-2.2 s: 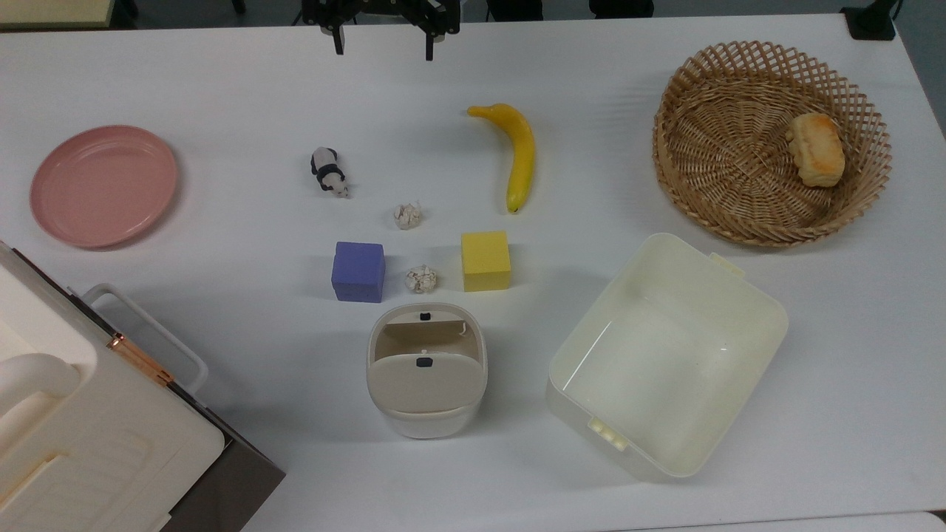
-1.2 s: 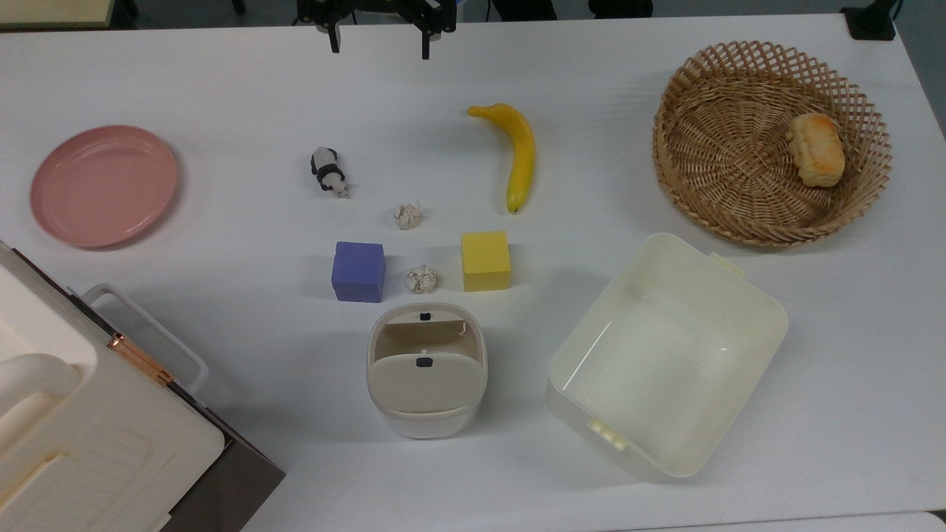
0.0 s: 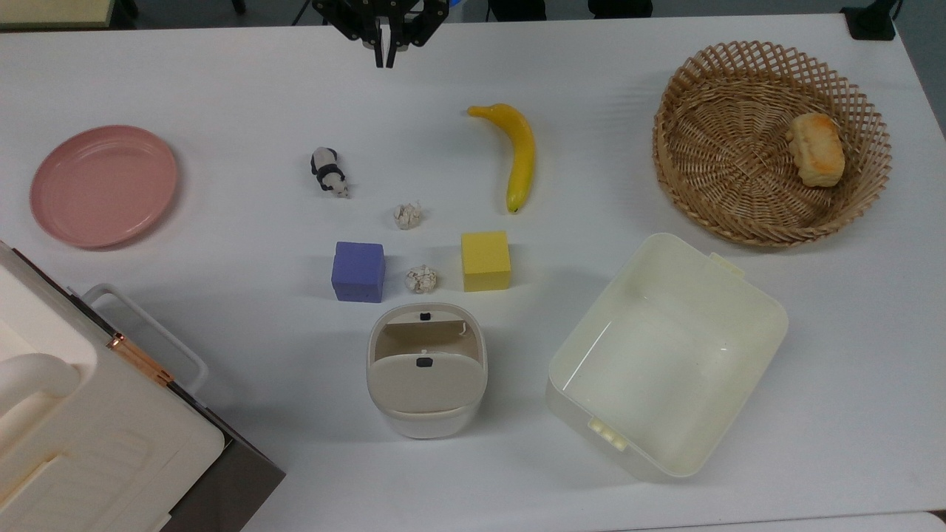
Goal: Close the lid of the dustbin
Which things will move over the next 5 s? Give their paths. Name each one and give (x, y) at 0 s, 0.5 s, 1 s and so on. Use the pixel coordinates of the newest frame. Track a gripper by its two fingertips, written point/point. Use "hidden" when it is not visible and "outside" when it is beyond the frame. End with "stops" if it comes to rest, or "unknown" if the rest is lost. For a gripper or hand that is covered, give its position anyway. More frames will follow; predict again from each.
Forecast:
gripper: (385, 64)/(393, 65) (390, 113)/(390, 113) (386, 190)/(387, 190) (393, 286)/(394, 286) (397, 343)/(398, 343) (404, 375)/(405, 375) (403, 372)/(404, 372) (404, 347)/(405, 347) (411, 336)/(411, 336) (406, 332)/(407, 332) (403, 351)/(404, 351)

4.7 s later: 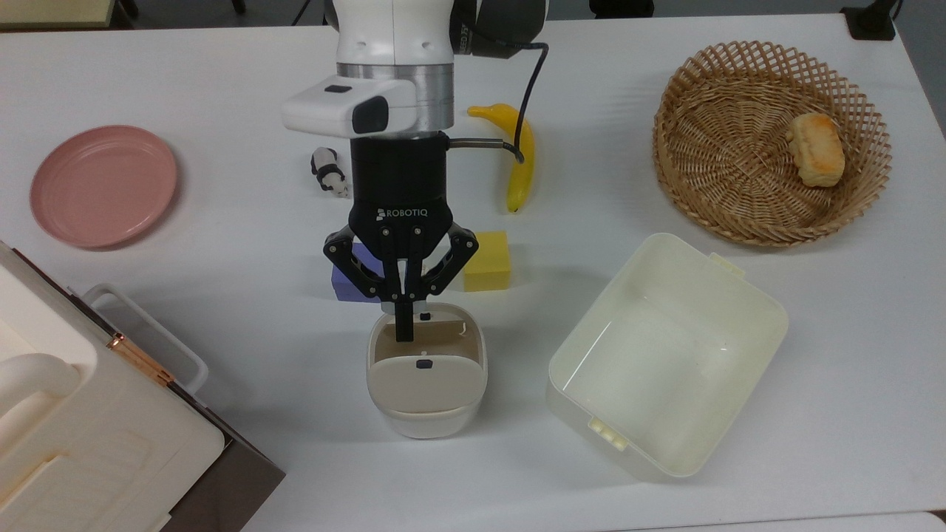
white dustbin lid: (426, 383) (426, 383) (426, 383) (426, 378) (426, 366) (426, 359) (428, 358) (428, 367) (426, 390) (426, 380) (426, 380)
gripper: (403, 338)/(404, 338) (405, 363)/(406, 363) (406, 369)/(407, 369) (411, 369)/(412, 369) (415, 361)/(416, 361) (427, 344)/(428, 344) (443, 341)/(444, 341) (440, 336)/(441, 336) (429, 268)/(430, 268) (424, 290)/(424, 290) (401, 336)/(402, 336)

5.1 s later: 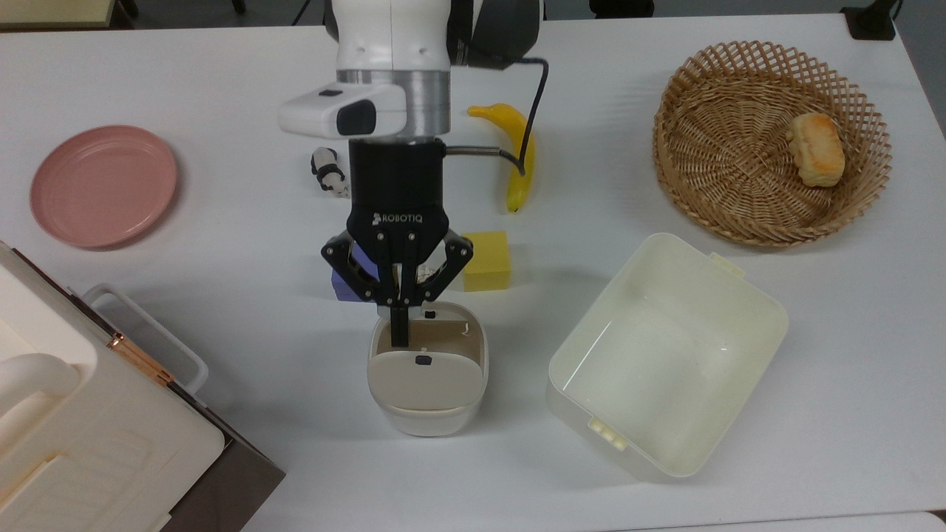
white dustbin lid: (426, 380) (426, 380) (426, 380) (426, 369) (427, 359) stops
gripper: (399, 346)/(400, 346) (398, 372)/(399, 372) (398, 374)/(399, 374) (389, 369)/(389, 369) (395, 348)/(396, 348) (414, 340)/(414, 340) (425, 340)/(425, 340) (425, 340)/(426, 340) (425, 340)/(426, 340) (422, 302)/(423, 302) (422, 187)/(426, 187)

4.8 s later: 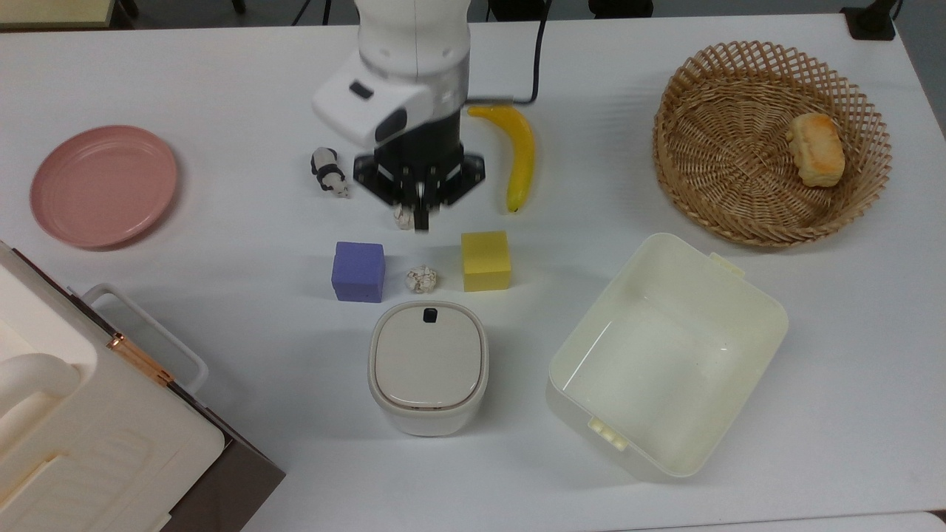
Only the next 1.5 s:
gripper: (422, 230)/(424, 230) (414, 132)/(438, 132) (394, 107)/(468, 107) (380, 64)/(463, 65)

